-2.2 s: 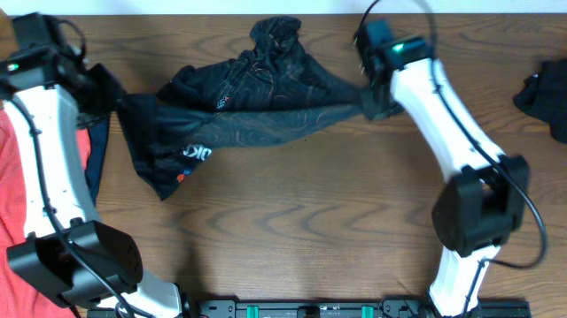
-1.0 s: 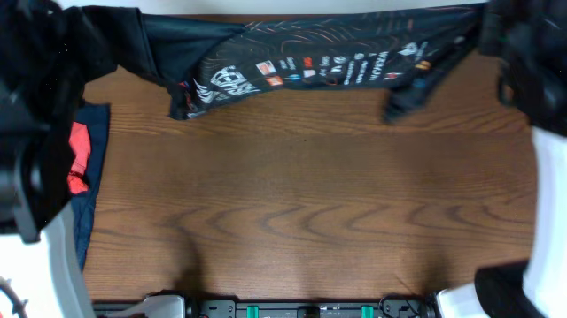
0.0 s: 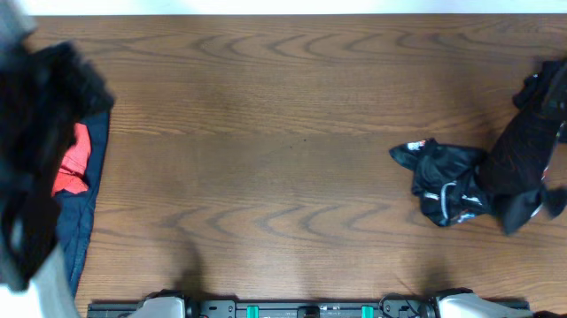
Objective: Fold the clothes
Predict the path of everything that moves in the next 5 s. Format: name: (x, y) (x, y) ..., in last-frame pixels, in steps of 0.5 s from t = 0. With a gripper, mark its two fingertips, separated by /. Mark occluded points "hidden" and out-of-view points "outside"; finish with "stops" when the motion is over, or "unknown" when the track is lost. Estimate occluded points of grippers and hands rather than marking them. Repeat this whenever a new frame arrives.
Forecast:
black printed jersey: (492, 166) (461, 145) (413, 138) (321, 122) (337, 124) (361, 132) (365, 134) (363, 137) (361, 137) (356, 137) (321, 130)
robot's left gripper: (71, 25)/(73, 24) (149, 22)/(150, 22) (158, 37)/(159, 36) (159, 37)/(160, 36) (160, 36)/(161, 36) (234, 86)/(235, 86) (287, 168)/(311, 174) (311, 179)/(329, 183) (317, 189)/(334, 191) (300, 167)/(303, 167) (282, 149)/(282, 149)
robot's right gripper: outside (530, 23)/(530, 23) outside outside outside (504, 19)/(504, 19) (476, 19)/(510, 23) (466, 22)/(507, 27) (464, 28)/(507, 32) (456, 33)/(497, 37) (451, 44)/(488, 47)

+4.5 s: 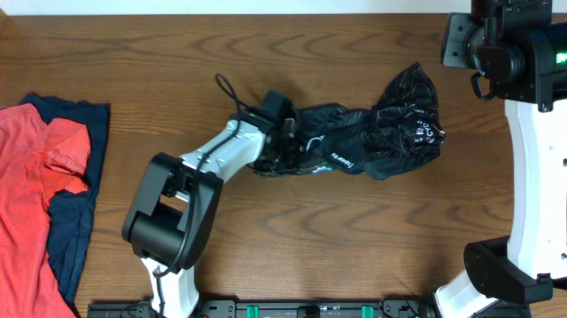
black printed jersey: (356, 137) (321, 130) (297, 125) (292, 126) (292, 126) (291, 126) (291, 126) (288, 125) (286, 124) (278, 116) (266, 107)
robot's left gripper: (300, 167)/(303, 167) (282, 149)/(282, 149) (192, 130)/(206, 121) (248, 156)/(271, 149) (257, 160)/(281, 153) (254, 171)/(280, 163) (268, 162)/(269, 162) (254, 134)/(255, 133) (238, 94)/(239, 94) (235, 62)/(236, 62) (219, 8)/(220, 8)
robot's right gripper: (456, 33)/(497, 37) (451, 44)/(488, 47) (445, 47)/(490, 50) (439, 50)/(493, 53) (436, 51)/(489, 54) (434, 53)/(486, 56) (432, 56)/(483, 59) (431, 56)/(480, 59) (397, 89)/(436, 90) (377, 127)/(413, 127) (370, 105)/(409, 105)

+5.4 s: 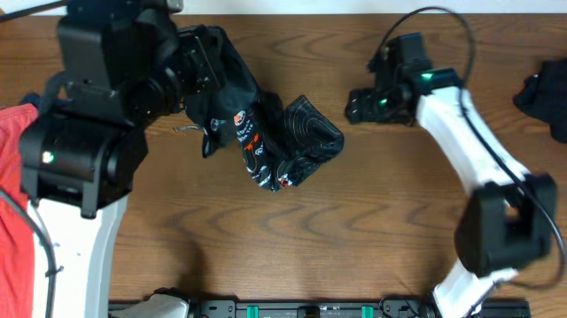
black printed jersey: (261, 117) (271, 128) (279, 126) (291, 119) (317, 99) (329, 95) (341, 90) (337, 98) (332, 107) (328, 115) (328, 105)
robot's left gripper: (228, 21)/(229, 21) (259, 37)/(261, 37) (260, 37)/(261, 37) (259, 38)/(261, 38) (246, 13)/(247, 13) outside outside (73, 35)/(75, 35) (81, 35)/(82, 35) outside outside
robot's right gripper: (346, 113)/(378, 113) (313, 144)/(338, 140) (338, 139)/(338, 139) (386, 92)/(386, 92) (489, 55)/(489, 55) outside outside outside outside (534, 31)/(534, 31) (492, 37)/(492, 37)

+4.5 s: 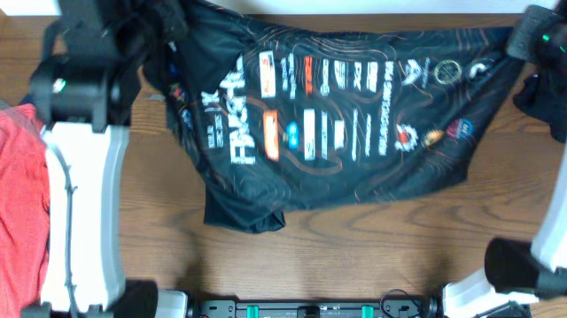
black printed jersey: (328, 115) (328, 105) (328, 95) (288, 71) (298, 143) (297, 175) (299, 144) (301, 114) (300, 105) (283, 127) (301, 187)
robot's left gripper: outside outside outside outside (51, 112)/(53, 112) (94, 25)/(96, 25) outside outside outside (123, 41)/(124, 41) (53, 126)/(56, 126)
robot's right gripper: (534, 31)/(534, 31) (492, 37)/(492, 37) (491, 36)/(491, 36) (534, 7)/(534, 7) outside (557, 51)/(557, 51) (436, 34)/(436, 34) (450, 49)/(450, 49) (453, 42)/(453, 42) (497, 42)/(497, 42) outside

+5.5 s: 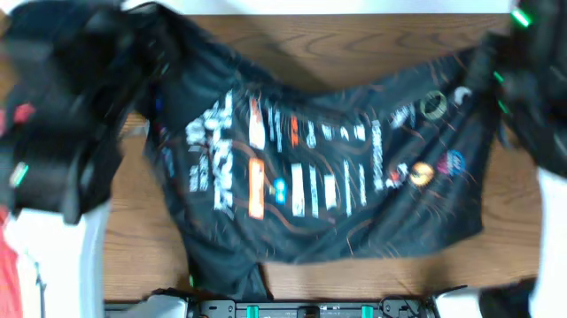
black printed jersey: (306, 163) (302, 139) (300, 119) (301, 115) (303, 111) stops
robot's left gripper: outside outside (217, 14)/(218, 14) outside (175, 23)/(216, 17) (192, 68)/(219, 65) (190, 79)/(222, 79) (194, 121)/(228, 121) (199, 139)/(234, 138) stops
robot's right gripper: (511, 41)/(511, 41) (437, 39)/(437, 39) (426, 36)/(426, 36) outside (425, 20)/(471, 28) (410, 52)/(456, 57) (430, 37)/(494, 45) (438, 90)/(504, 100) (400, 146)/(446, 155) (419, 158)/(458, 175) (412, 149)/(448, 164)

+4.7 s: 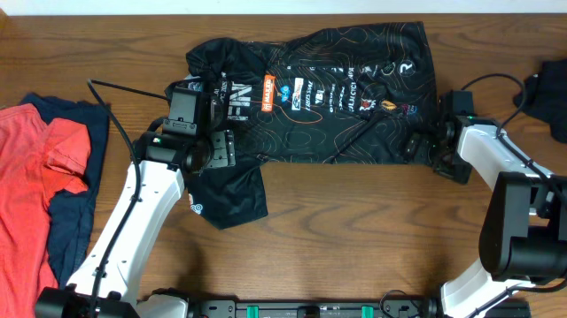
black printed jersey: (303, 110) (303, 110) (303, 111) (304, 111) (304, 112) (310, 112) (318, 111) (319, 125) (314, 139) (321, 146) (341, 160)
robot's left gripper: (200, 142)/(235, 140) (199, 141)/(235, 140) (181, 137)/(206, 132) (184, 161)/(216, 152) (195, 151)/(211, 146) (203, 152)/(203, 152) (187, 124)/(188, 124) (184, 149)/(185, 148) (208, 167)/(209, 167) (207, 168)/(208, 168) (208, 174)/(209, 174)
robot's right gripper: (412, 159)/(449, 175) (420, 150)/(439, 157) (430, 155)/(430, 155) (430, 161)/(430, 161) (430, 164)/(430, 164) (431, 164)/(431, 164) (450, 139)/(450, 139) (460, 150)/(460, 150) (459, 181)/(459, 181) (470, 195)/(470, 195) (494, 214)/(494, 214)

